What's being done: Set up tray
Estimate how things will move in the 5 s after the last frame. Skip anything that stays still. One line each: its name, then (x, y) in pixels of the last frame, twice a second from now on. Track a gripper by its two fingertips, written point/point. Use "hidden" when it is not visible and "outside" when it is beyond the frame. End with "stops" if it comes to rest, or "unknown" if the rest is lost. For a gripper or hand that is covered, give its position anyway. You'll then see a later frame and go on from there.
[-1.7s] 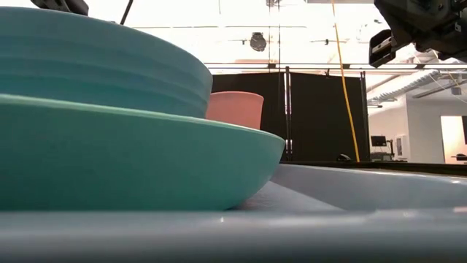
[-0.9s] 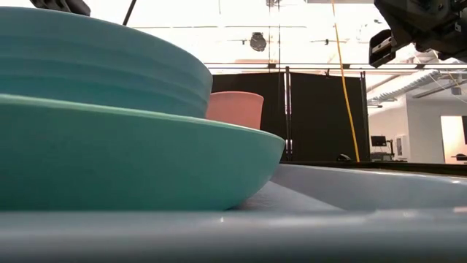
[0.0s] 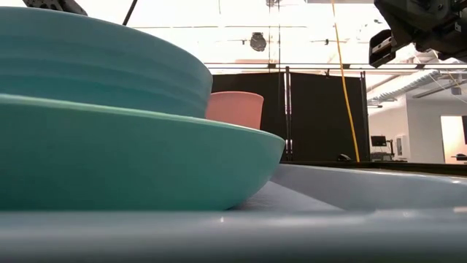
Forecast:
left gripper: (51, 110)/(69, 121) (51, 110)/(69, 121) (50, 110)/(68, 121) (50, 110)/(68, 121) (53, 107)/(71, 121) (55, 101)/(73, 122) (54, 99)/(72, 124) (51, 99)/(69, 124) (51, 101)/(69, 126) stops

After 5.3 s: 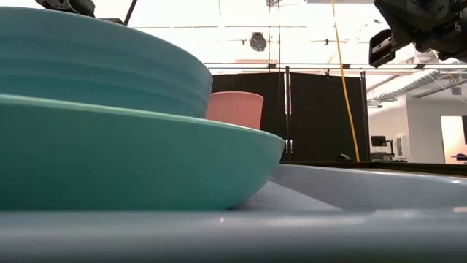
green plate: (124, 156) (124, 156) (124, 156) (124, 156) (125, 148) (127, 128) (130, 108) (132, 104) (133, 125) (134, 145) (127, 155)
left gripper: (51, 106)/(69, 131) (50, 106)/(66, 135) (48, 106)/(63, 138) (42, 113)/(55, 146) (38, 121)/(48, 150) (42, 121)/(49, 142) (45, 121)/(50, 135) (47, 124)/(51, 133) (47, 131)/(51, 141) (47, 139)/(51, 148) (44, 143)/(48, 153)

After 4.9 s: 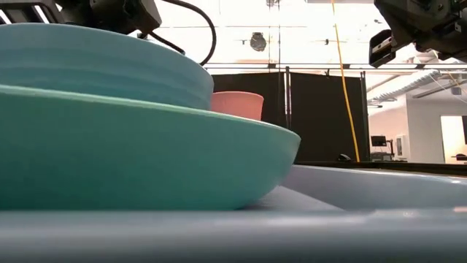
green plate: (131, 153) (111, 164) (93, 165) (92, 166) stops
blue ribbed bowl: (89, 95) (80, 108) (74, 112) (76, 113) (74, 114) (74, 115) (74, 115) (74, 115) (74, 115) (64, 110) (49, 104)
left gripper: (45, 142)/(49, 152) (40, 148)/(44, 156) (35, 149)/(39, 158) (33, 144)/(44, 161) (30, 125)/(64, 139) (40, 108)/(84, 115) (40, 104)/(83, 108) (28, 108)/(70, 112) (16, 112)/(56, 115) (7, 117)/(40, 121) (5, 109)/(34, 113)

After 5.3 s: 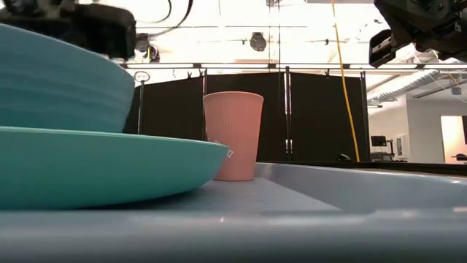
left gripper: (7, 91)/(40, 95) (48, 37)/(74, 42) (41, 31)/(64, 38) (35, 26)/(54, 34) (28, 20)/(44, 30) stops

